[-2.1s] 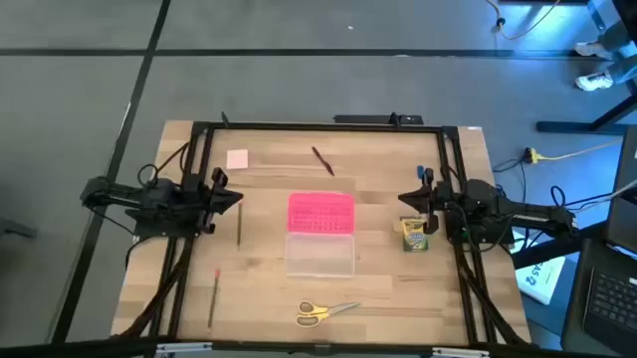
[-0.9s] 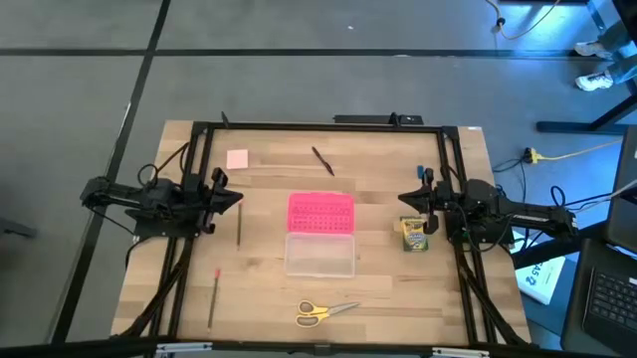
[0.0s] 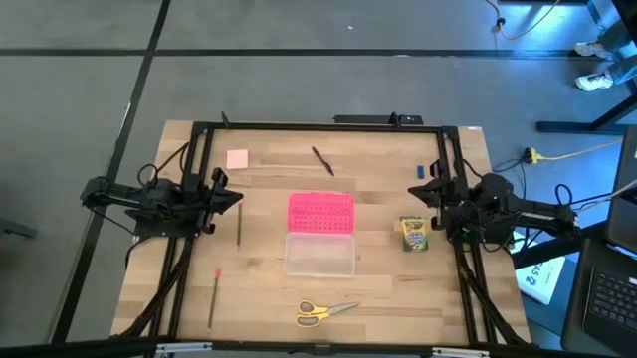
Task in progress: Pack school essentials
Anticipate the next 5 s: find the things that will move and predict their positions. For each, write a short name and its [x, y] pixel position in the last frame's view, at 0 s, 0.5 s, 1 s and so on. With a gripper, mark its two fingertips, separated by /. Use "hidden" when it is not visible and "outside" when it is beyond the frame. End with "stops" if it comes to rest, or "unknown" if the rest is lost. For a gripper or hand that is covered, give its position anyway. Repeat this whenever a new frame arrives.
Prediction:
robot's left gripper: [243, 196]/[243, 196] [243, 196]/[243, 196] [243, 196]/[243, 196] [243, 196]/[243, 196] [242, 191]/[242, 191] [252, 193]/[252, 193] [264, 203]/[264, 203] [268, 205]/[268, 205] [271, 213]/[271, 213] [279, 211]/[279, 211] [280, 203]/[280, 203]
robot's right gripper: [408, 189]/[408, 189] [396, 190]/[396, 190] [405, 189]/[405, 189] [407, 192]/[407, 192] [411, 197]/[411, 197] [410, 194]/[410, 194] [412, 218]/[412, 218] [419, 234]/[419, 234] [419, 235]/[420, 234] [417, 233]/[421, 231] [418, 233]/[427, 229]

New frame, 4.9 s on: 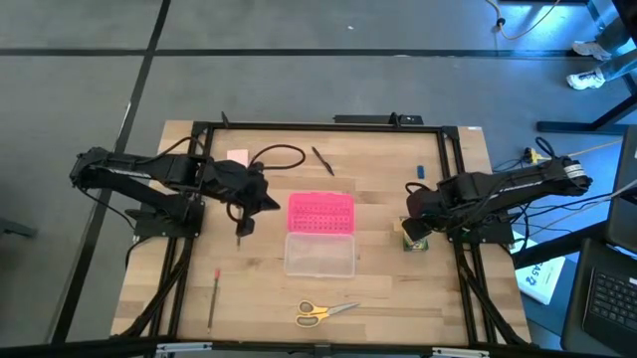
robot's right gripper: [419, 233]/[427, 229] [418, 233]/[426, 229] [411, 233]/[420, 229] [408, 231]/[417, 228] [404, 231]/[423, 228] [402, 236]/[427, 232] [403, 238]/[428, 235] [403, 243]/[427, 239] [399, 242]/[423, 238] stops

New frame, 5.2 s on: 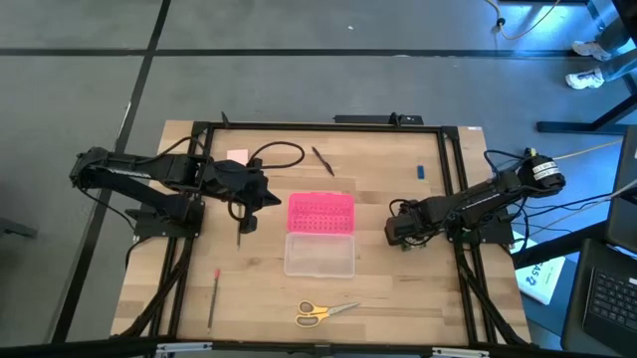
yellow and green crayon box: [412, 234] [407, 231] [384, 220] [341, 217] [327, 236] [327, 242] [327, 242] [327, 242] [327, 242] [329, 246] [330, 248]
robot's left gripper: [280, 202]/[280, 202] [280, 202]/[280, 202] [281, 202]/[281, 202] [280, 207]/[280, 207] [277, 215]/[277, 215] stops
robot's right gripper: [400, 238]/[419, 234] [395, 239]/[412, 232] [377, 235]/[391, 222] [342, 236]/[347, 217] [330, 256]/[331, 236] stops

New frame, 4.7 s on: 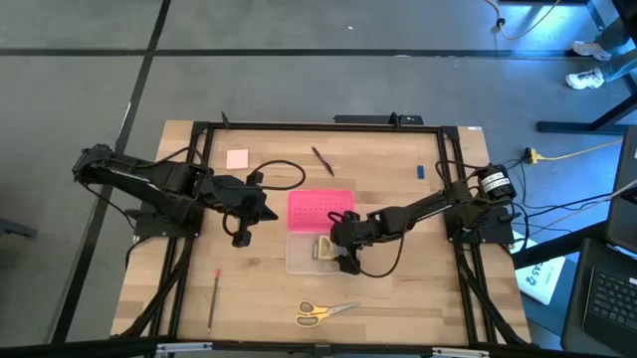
robot's left gripper: [277, 218]/[277, 218] [277, 218]/[277, 218] [277, 218]/[277, 218] [277, 218]/[277, 218] [279, 217]/[279, 217] [266, 245]/[266, 245] [258, 289]/[258, 289] [257, 312]/[257, 312] stops
robot's right gripper: [333, 260]/[335, 237] [329, 260]/[330, 235] [331, 252]/[333, 227] [344, 251]/[344, 225] [344, 274]/[342, 246] [336, 284]/[334, 260] [328, 299]/[325, 278] [320, 321]/[316, 301] [309, 320]/[307, 301] [307, 309]/[305, 292] [308, 308]/[306, 291]

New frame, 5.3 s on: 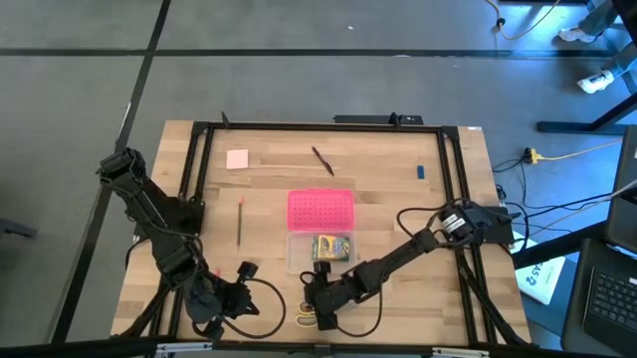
yellow-handled scissors: [322, 313] [324, 311] [324, 310] [325, 309] [325, 308] [326, 309] [323, 311] [316, 303] [313, 289] [314, 277] [315, 264]
robot's right gripper: [307, 306]/[306, 289] [308, 305]/[307, 289] [308, 301]/[308, 292] [309, 300]/[308, 294] [309, 299]/[309, 297] [309, 300]/[309, 297] [304, 301]/[304, 298] [297, 294]/[297, 291] [292, 265]/[293, 262] [298, 250]/[299, 248] [302, 245]/[302, 242]

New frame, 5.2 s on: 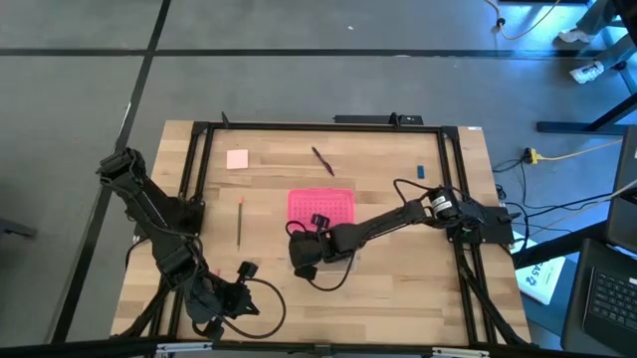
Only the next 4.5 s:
robot's left gripper: [258, 313]/[258, 313] [258, 313]/[258, 313] [258, 313]/[258, 313] [258, 313]/[258, 313] [262, 291]/[262, 291] [238, 234]/[238, 234] [234, 212]/[234, 212] [233, 203]/[233, 203] [243, 201]/[243, 201] [242, 199]/[242, 199]
robot's right gripper: [301, 245]/[302, 242] [302, 248]/[302, 246] [301, 250]/[303, 246] [302, 252]/[305, 244] [309, 245]/[311, 235] [323, 231]/[323, 220] [329, 225]/[329, 214] [331, 206]/[332, 195] [335, 199]/[336, 188] [334, 197]/[335, 187]

